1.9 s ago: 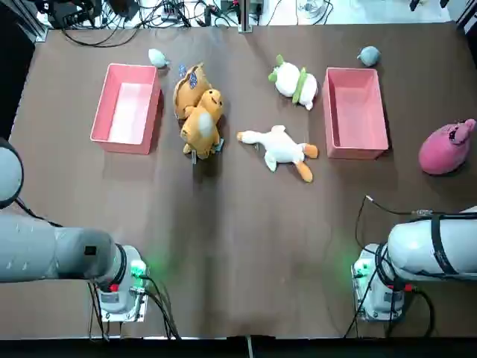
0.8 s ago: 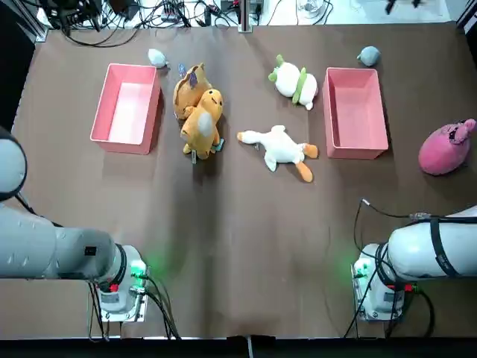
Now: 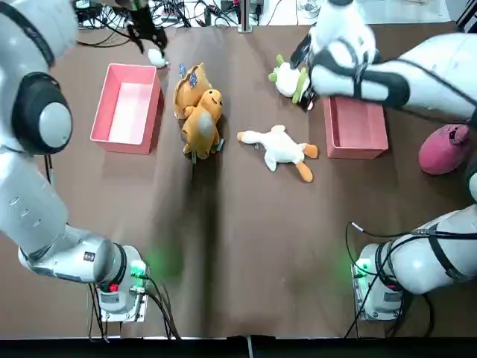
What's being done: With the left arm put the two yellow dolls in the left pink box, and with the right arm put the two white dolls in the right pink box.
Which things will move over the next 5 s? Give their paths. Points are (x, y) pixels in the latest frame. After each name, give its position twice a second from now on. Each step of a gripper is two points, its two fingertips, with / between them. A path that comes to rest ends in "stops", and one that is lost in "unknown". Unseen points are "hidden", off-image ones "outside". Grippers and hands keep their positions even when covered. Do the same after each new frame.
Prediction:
yellow plush doll with brown markings: (192, 92) (192, 92) (191, 92) (187, 89) (159, 77) (128, 78) (116, 98) (122, 108) stops
white and green plush doll: (294, 82) (294, 82) (294, 82) (294, 82) (293, 83) (293, 83) (299, 66) (341, 73) (361, 101) (359, 118) (359, 123)
left gripper: (142, 53)/(164, 57) (175, 73)/(193, 79) (183, 78)/(193, 81) (181, 75)/(186, 77) (153, 59)/(157, 60) (121, 59)/(126, 59) (108, 79)/(112, 79) (109, 86)/(119, 86) (111, 74)/(129, 75) (141, 68)/(160, 71) (177, 77)/(194, 80)
right gripper: (304, 109)/(294, 75) (284, 139)/(274, 107) (289, 117)/(281, 87) (297, 98)/(289, 69) (296, 95)/(291, 72) (295, 92)/(292, 73) (302, 73)/(298, 54) (346, 76)/(343, 57) (367, 103)/(365, 81) (362, 120)/(359, 95) (360, 124)/(356, 95)

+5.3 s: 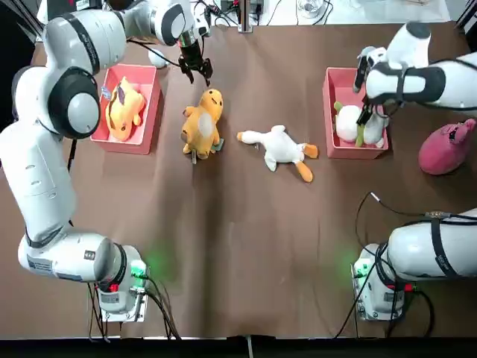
yellow plush doll with white belly: (203, 125) (203, 125) (203, 127) (191, 122) (179, 117) (173, 103) (146, 87) (128, 87) (128, 101) (127, 106) (127, 106)
white plush goose with orange feet: (281, 149) (281, 149) (281, 149) (281, 148) (280, 147) (289, 134) (326, 96) (357, 89) (361, 99) stops
left gripper: (192, 83)/(208, 86) (200, 95)/(215, 95) (203, 102)/(215, 101) (192, 95)/(202, 96) (180, 89)/(188, 90) (172, 72)/(180, 73) (145, 54)/(152, 54) (130, 53)/(137, 54) (129, 69)/(136, 69) (129, 76)/(137, 76) (128, 78)/(138, 78)
right gripper: (360, 125)/(356, 92) (333, 110)/(324, 71) (288, 142)/(277, 110) (283, 147)/(272, 119) (278, 151)/(268, 128) (286, 135)/(280, 117) (322, 92)/(318, 73) (353, 82)/(351, 66) (354, 94)/(353, 78) (349, 100)/(349, 82) (352, 82)/(355, 65)

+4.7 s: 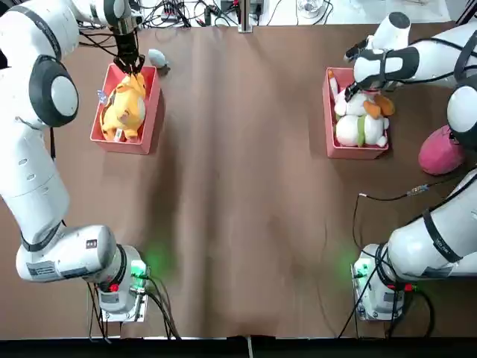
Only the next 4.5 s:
left gripper: (130, 77)/(137, 78) (126, 79)/(140, 79) (108, 56)/(130, 54) (92, 40)/(118, 39) (74, 31)/(103, 29) (67, 29)/(98, 26) (64, 29)/(96, 26) (66, 33)/(97, 29) (70, 40)/(99, 33) (66, 36)/(95, 28)
right gripper: (347, 101)/(347, 83) (357, 65)/(362, 50) (390, 21)/(412, 11) outside (417, 8)/(449, 5) (415, 9)/(446, 6) (412, 9)/(442, 7) stops

